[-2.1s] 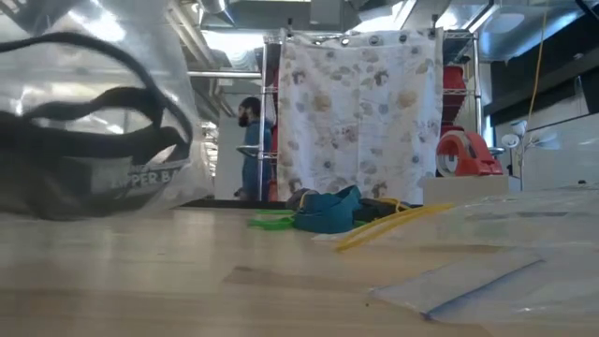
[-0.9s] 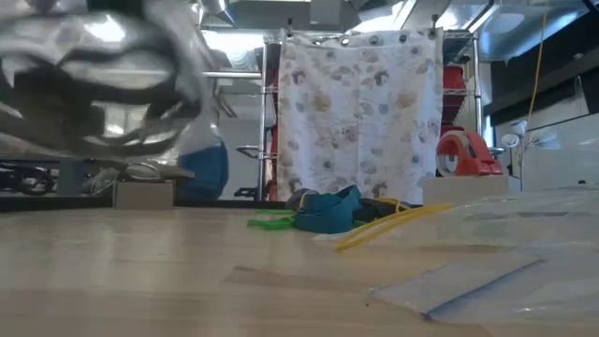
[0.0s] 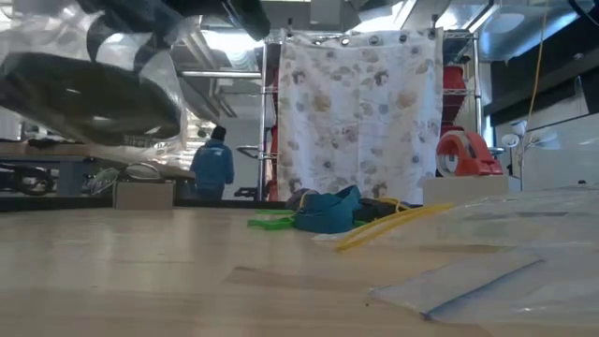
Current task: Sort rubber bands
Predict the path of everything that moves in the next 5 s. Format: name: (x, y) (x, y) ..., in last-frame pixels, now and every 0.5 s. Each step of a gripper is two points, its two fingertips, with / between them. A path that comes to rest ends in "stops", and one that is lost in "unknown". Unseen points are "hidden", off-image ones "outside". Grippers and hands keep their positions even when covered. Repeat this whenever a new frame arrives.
clear zipper bag with black bands: (89, 73) (98, 92) (96, 95) (141, 108) (113, 127) (89, 138) (78, 136) stops
robot's left gripper: outside (114, 15)/(114, 15) outside (160, 61)/(160, 61) (145, 79)/(145, 79) (108, 84)/(108, 84) (108, 83)/(108, 83) stops
robot's right gripper: (89, 6)/(111, 24) outside outside (358, 134)/(360, 125) (363, 142)/(369, 136) (333, 178)/(346, 183) (333, 208)/(348, 214) (317, 200)/(331, 209) (306, 203)/(317, 207) (309, 209)/(316, 207) (311, 225)/(316, 221)

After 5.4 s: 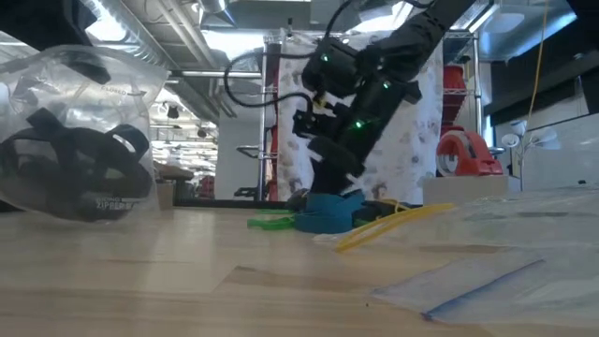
clear zipper bag with black bands: (77, 133) (78, 132) (80, 131) (85, 126) (90, 123) (88, 118) (88, 118) (88, 120) (88, 121) (114, 104) (124, 99)
short black rubber band: (348, 206) (308, 154) (278, 111) (293, 103) (312, 96) (331, 99) (325, 104) (301, 110) (281, 105) hidden hidden
long black rubber band: (374, 212) (312, 182) (267, 157) (290, 143) (318, 118) (330, 141) (337, 171) (301, 199) stops
wide blue rubber band: (335, 204) (301, 194) (274, 183) (279, 169) (271, 128) (301, 195) (297, 210) stops
wide blue rubber band: (323, 219) (314, 218) (302, 217) (280, 217) (262, 217) (264, 218) (273, 221) stops
robot's left gripper: (110, 80)/(110, 80) (111, 78)/(111, 78) (111, 78)/(111, 78) (116, 69)/(116, 69) (115, 65)/(115, 65) (115, 63)/(115, 63) (116, 64)/(116, 64) (116, 65)/(116, 65) (117, 66)/(117, 66) (136, 53)/(136, 53) (142, 41)/(142, 41)
robot's right gripper: (304, 211)/(308, 211) (273, 163)/(273, 163) (264, 59)/(264, 59) (289, 70)/(289, 70) (289, 78)/(289, 78) (316, 95)/(316, 95) (296, 96)/(296, 96) (295, 87)/(296, 87) (241, 56)/(241, 56) outside outside

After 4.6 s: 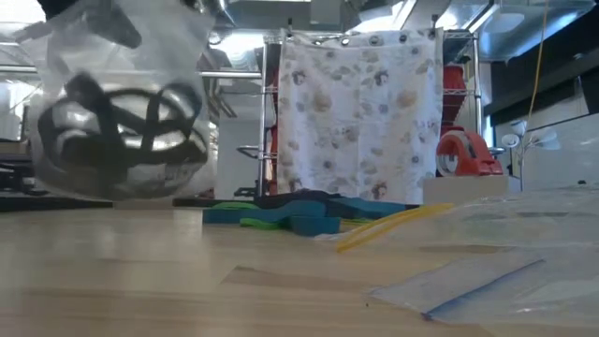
clear zipper bag with black bands: (120, 101) (124, 97) (126, 81) (119, 54) (135, 64) (91, 93) (74, 118) (73, 118) (74, 117) (76, 118) (81, 115)
short black rubber band: hidden hidden (155, 8) (158, 27) (159, 45) (98, 63) (79, 80) (72, 79) (74, 80) (75, 85) (75, 86)
long black rubber band: (301, 199) (301, 199) (301, 199) (301, 199) (301, 199) (301, 199) (301, 199) (302, 199) (256, 140) (183, 30) (279, 54)
wide blue rubber band: (292, 210) (292, 210) (292, 210) (292, 210) (292, 210) (292, 210) (292, 210) (292, 210) (246, 174) (140, 128) (84, 227)
green rubber band: (263, 224) (263, 224) (263, 224) (263, 224) (263, 224) (263, 224) (263, 224) (263, 224) (260, 220) (255, 213) (255, 213)
robot's left gripper: (141, 42)/(141, 42) (143, 41)/(143, 41) (152, 18)/(152, 18) outside outside (129, 46)/(129, 46) (109, 63)/(109, 63) (108, 62)/(108, 62) (109, 61)/(109, 61) (119, 56)/(119, 56) (115, 60)/(115, 60)
robot's right gripper: outside outside outside outside (144, 5)/(156, 17) (185, 11)/(200, 26) (283, 152)/(286, 148) (299, 206)/(298, 200) (279, 126)/(279, 126) outside (248, 13)/(248, 13)

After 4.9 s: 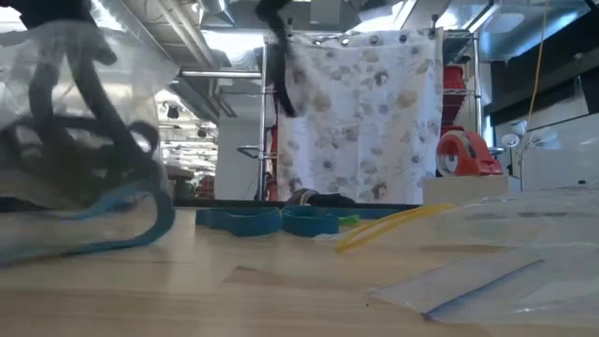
clear zipper bag with black bands: (81, 116) (82, 110) (103, 92) (117, 88) (124, 88) (106, 84) (89, 81) (94, 86) (98, 91) (122, 92) (128, 114)
short black rubber band: (75, 86) (77, 84) (108, 67) (117, 67) (120, 64) (102, 63) (84, 62) (93, 72) (104, 81) (124, 86) (138, 106)
long black rubber band: (279, 54) hidden hidden hidden hidden hidden (108, 14) (105, 20) (112, 29) (136, 49) (160, 84)
robot's left gripper: (115, 61)/(115, 61) (118, 56)/(118, 56) (137, 33)/(137, 33) (146, 24)/(146, 24) (150, 27)/(150, 27) (129, 19)/(129, 19) outside outside (135, 25)/(135, 25) outside (158, 52)/(158, 52)
robot's right gripper: (260, 16)/(260, 16) outside outside outside outside outside outside (135, 5)/(136, 6) outside (154, 62)/(155, 63) (171, 77)/(172, 78)

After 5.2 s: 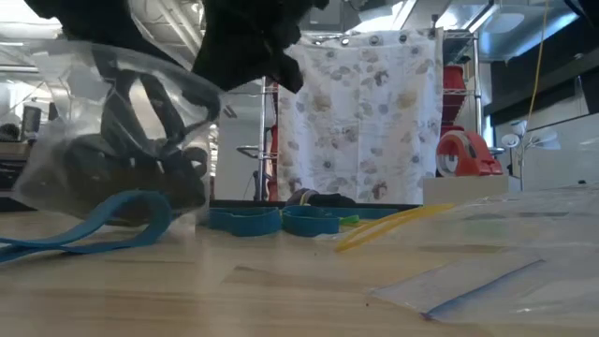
short black rubber band: (140, 120) (123, 126) (114, 129) (111, 129) (114, 129) (112, 126) (110, 124) (109, 124) (108, 123) (106, 121) (103, 124)
long black rubber band: (168, 103) (151, 99) (136, 99) (131, 100) (140, 106) (136, 98) (133, 90) (131, 90) (129, 88) (136, 72) (132, 75)
robot's left gripper: (154, 66)/(154, 66) (142, 85)/(142, 85) (140, 86)/(140, 86) (135, 81)/(135, 81) (141, 70)/(141, 70) (138, 70)/(138, 70) (134, 74)/(134, 74) (132, 73)/(132, 73) (132, 73)/(132, 73) (136, 61)/(132, 55) outside
robot's right gripper: (191, 97)/(192, 98) (167, 58)/(181, 72) outside (81, 35)/(84, 38) (124, 107)/(125, 107) (143, 67)/(144, 68) (248, 89)/(252, 93) (193, 100)/(206, 101) (190, 90)/(191, 91) (207, 48)/(207, 48) (214, 56)/(214, 56)

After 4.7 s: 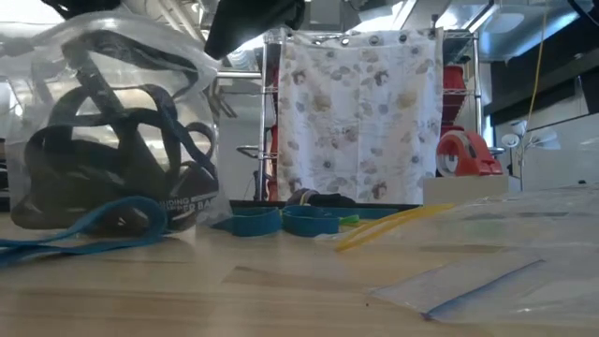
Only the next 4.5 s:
clear zipper bag with black bands: (112, 125) (114, 127) (117, 129) (106, 117) (95, 108) (94, 107) (95, 107) (112, 108) (174, 121) (203, 129)
short black rubber band: (103, 124) (103, 124) (106, 124) (100, 122) (81, 116) (78, 115) (80, 117) (95, 119) (153, 135) (183, 145)
long black rubber band: (133, 75) (131, 75) (133, 78) (120, 94) (97, 80) (96, 79) (101, 84) (112, 88) (168, 106) (197, 116)
wide blue rubber band: (80, 232) (79, 232) (77, 231) (77, 227) (66, 221) (59, 225) (54, 232) (60, 238) stops
robot's left gripper: (97, 15)/outside (11, 73)/outside (38, 93)/(24, 86) (34, 52)/(33, 52) outside outside outside outside outside (101, 1)/outside
robot's right gripper: (214, 57)/(214, 57) (212, 55)/(212, 55) (212, 55)/(212, 55) (218, 47)/(219, 48) outside outside outside outside (154, 33)/(155, 34) (145, 25)/(146, 27)

